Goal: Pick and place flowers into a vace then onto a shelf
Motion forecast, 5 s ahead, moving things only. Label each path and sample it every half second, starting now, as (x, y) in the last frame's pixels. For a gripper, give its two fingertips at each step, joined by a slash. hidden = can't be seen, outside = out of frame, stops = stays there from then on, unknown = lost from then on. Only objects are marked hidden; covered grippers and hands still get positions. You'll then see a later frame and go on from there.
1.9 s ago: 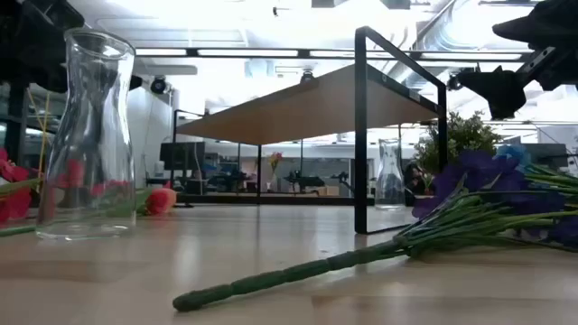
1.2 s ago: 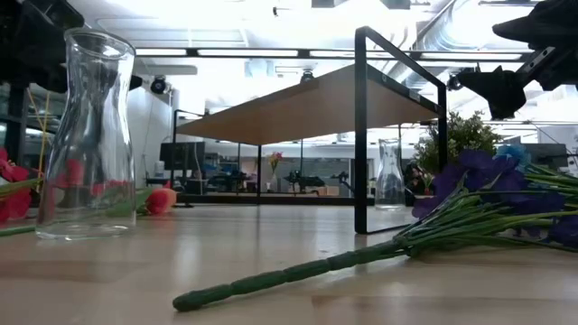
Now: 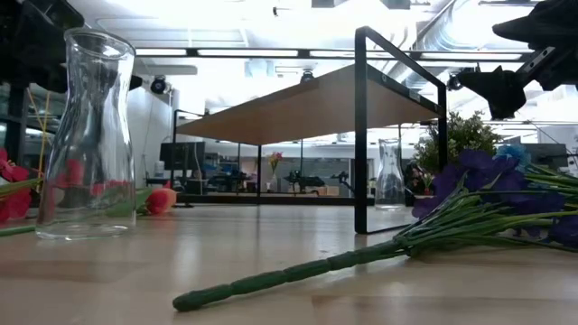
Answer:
robot's left gripper: (147, 85)/(114, 54) (147, 85)/(114, 54) (149, 67)/(117, 26) outside outside outside outside outside (109, 9)/outside (108, 18)/outside (95, 45)/(117, 21)
robot's right gripper: (494, 32)/(458, 76) (494, 32)/(458, 76) (494, 5)/(458, 54) outside outside outside outside stops

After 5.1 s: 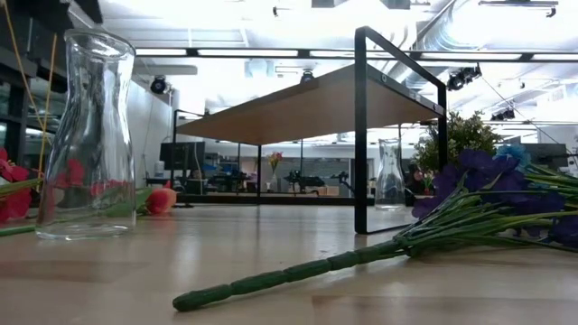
robot's left gripper: (90, 54)/(113, 33) (63, 94)/(92, 87) (62, 111)/(106, 101) (65, 130)/(115, 118) (70, 139)/(123, 132) (92, 151)/(143, 145) (91, 151)/(141, 148) (90, 151)/(140, 148) (67, 190)/(123, 186) (75, 203)/(129, 195) (80, 208)/(131, 209)

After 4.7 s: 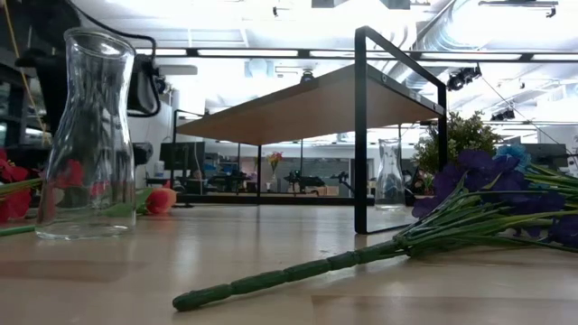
red flower bunch: (94, 193) (94, 193) (94, 193) (94, 193) (101, 190) (107, 184) (114, 153) (123, 117) (138, 88) (158, 64) hidden
robot's left gripper: (77, 210)/(130, 207) (80, 208)/(131, 209) (81, 209)/(125, 210) (93, 210)/(113, 211) (99, 211)/(102, 211) (94, 200)/(97, 200) (109, 172)/(111, 173) (117, 122)/(119, 122) (136, 89)/(138, 89) (152, 80)/(153, 80) (189, 42)/(190, 41)

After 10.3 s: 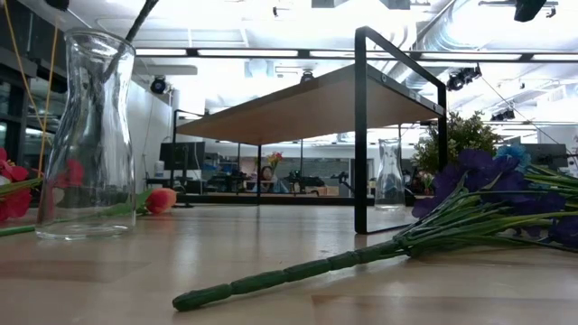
red flower bunch: (152, 2) (152, 4) (150, 7) (148, 10) (146, 14) (129, 26) (97, 45) (95, 45) (99, 45) stops
robot's left gripper: outside (184, 4)/outside (183, 12)/(186, 6) (181, 17)/(184, 12) (178, 23)/(182, 18) (176, 29)/(180, 21) (161, 41)/(175, 10) (118, 8)/outside (113, 18)/outside (77, 19)/outside outside

